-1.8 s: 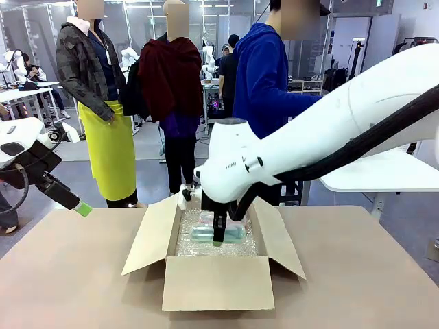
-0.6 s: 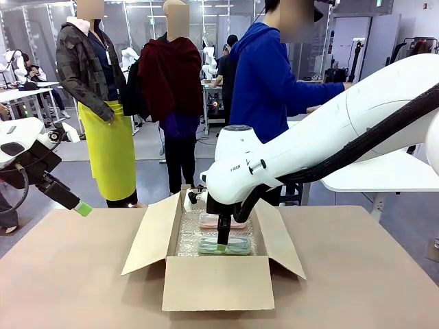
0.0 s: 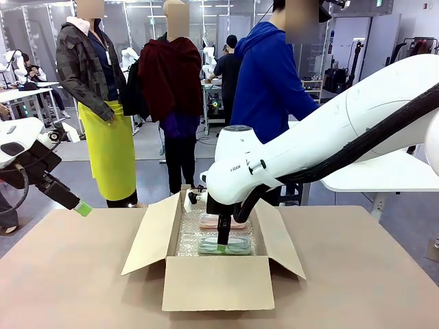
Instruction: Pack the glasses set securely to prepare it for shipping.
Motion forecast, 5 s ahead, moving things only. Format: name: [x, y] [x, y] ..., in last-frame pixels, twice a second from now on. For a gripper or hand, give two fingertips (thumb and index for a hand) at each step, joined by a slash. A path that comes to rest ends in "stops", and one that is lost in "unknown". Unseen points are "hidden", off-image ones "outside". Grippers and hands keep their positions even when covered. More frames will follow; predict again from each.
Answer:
hand on the left: outside outside outside outside [322, 131]/[321, 136] [320, 136]/[319, 143] [316, 142]/[316, 150] [315, 141]/[315, 149] stops
hand on the right: outside outside outside outside [305, 111]/[309, 114] [303, 116]/[307, 119] [302, 124]/[305, 127] [303, 127]/[307, 131] stops
robot's left gripper: [96, 214]/[82, 200] [96, 214]/[82, 200] [96, 214]/[82, 200] [96, 214]/[82, 200] [96, 214]/[83, 200] [99, 215]/[85, 204] [124, 208]/[109, 216] [130, 215]/[120, 229] [134, 220]/[125, 235] [137, 225]/[129, 241] [145, 223]/[138, 241]
robot's right gripper: [229, 231]/[227, 250] [229, 231]/[227, 250] [235, 215]/[232, 235] [279, 195]/[270, 212] [356, 209]/[340, 222] [361, 211]/[344, 223] stops

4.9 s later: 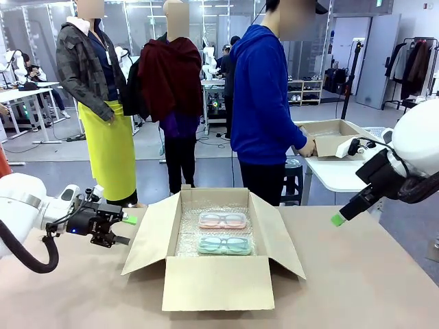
robot's left gripper: [143, 225]/[136, 243] [151, 227]/[146, 246] [153, 230]/[148, 248] [150, 227]/[145, 244] [137, 216]/[132, 234] [141, 224]/[135, 242] [150, 232]/[144, 249] [151, 238]/[150, 241] [142, 232]/[141, 235] [143, 238]/[143, 238] [142, 238]/[142, 238]

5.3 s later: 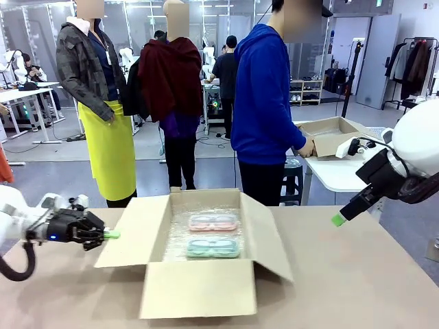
green glasses case: [213, 248] [150, 250] [113, 252] stops
pink glasses case: [213, 222] [158, 224] [125, 225] stops
open cardboard box: [198, 249] [133, 252] [93, 253] stops
open cardboard box: [334, 137] [334, 137] [334, 133] [334, 126] [308, 120] [280, 120] [267, 150] [254, 180] [236, 217] [225, 244] [224, 251]
clear bubble wrap sheet: [329, 135] [329, 134] [329, 134] hidden hidden hidden hidden [255, 173] [235, 211] [223, 236] [224, 239]
hand on the left: [313, 138]/[313, 147] [313, 137]/[313, 146] [313, 134]/[314, 145] [308, 126]/[310, 138] [276, 119]/[277, 131] [243, 115]/[243, 127] [225, 125]/[228, 132] [206, 136]/[212, 138] [190, 165]/[190, 164] [179, 186]/[174, 183] [177, 191]/[171, 190]
hand on the right: [299, 125]/[303, 127] outside outside [300, 120]/[304, 121] [308, 110]/[307, 121] [314, 106]/[309, 125] [303, 127]/[303, 139] [292, 148]/[296, 154] [274, 172]/[281, 171] [264, 189]/[272, 185] [265, 195]/[271, 194]
robot's left gripper: [127, 237]/[127, 237] [57, 230]/[57, 231] [19, 230]/[19, 231] [17, 223]/[19, 236] [18, 219]/[19, 236] [6, 198]/[4, 212] [22, 193]/[24, 201] [32, 199]/[34, 202] [31, 201]/[32, 205] [33, 200]/[35, 203] [88, 184]/[95, 176]

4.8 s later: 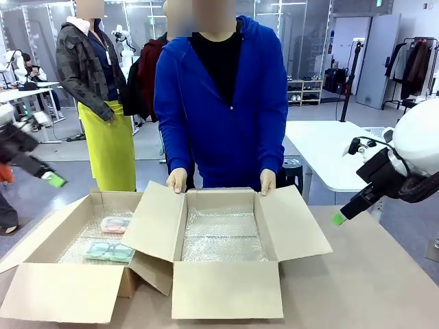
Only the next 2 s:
hand on the left: [177, 192]/[171, 188] [177, 191]/[172, 193] [185, 190]/[182, 193] [241, 184]/[237, 187] [209, 182]/[205, 184]
hand on the right: [263, 195]/[271, 191] [268, 195]/[272, 199] [270, 189]/[274, 192] [271, 180]/[274, 184] [276, 180]/[279, 185]
robot's left gripper: [70, 186]/[75, 184] [91, 189]/[96, 176] stops

